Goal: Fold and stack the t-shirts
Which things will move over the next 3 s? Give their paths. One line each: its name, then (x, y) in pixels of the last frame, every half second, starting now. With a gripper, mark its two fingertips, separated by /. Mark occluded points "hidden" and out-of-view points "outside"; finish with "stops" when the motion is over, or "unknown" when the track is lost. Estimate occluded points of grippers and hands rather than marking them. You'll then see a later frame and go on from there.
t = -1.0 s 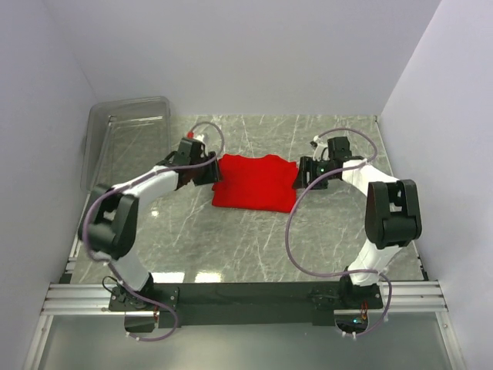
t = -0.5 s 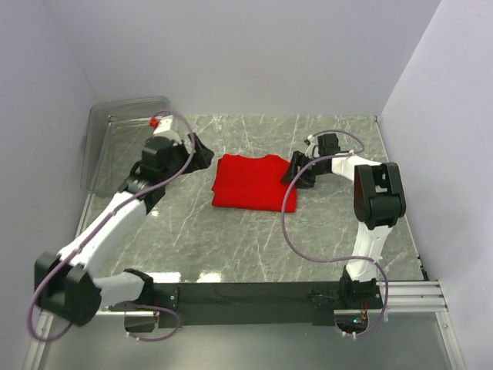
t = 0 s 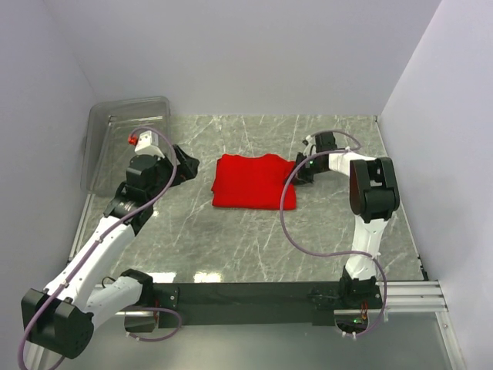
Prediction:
folded red t-shirt: (254, 182) (287, 172) (323, 162) (337, 157) stops
robot's left gripper: (174, 168)/(197, 160) (174, 175)/(197, 167) (180, 177)/(201, 170) (172, 171)/(195, 165) (151, 169)/(178, 162) (136, 177)/(163, 167) (130, 181)/(157, 171)
robot's right gripper: (285, 183)/(285, 183) (344, 154)/(344, 154) (366, 157)/(372, 159) (367, 149)/(379, 150) (341, 163)/(358, 160) (350, 155)/(377, 152) (354, 157)/(381, 159)

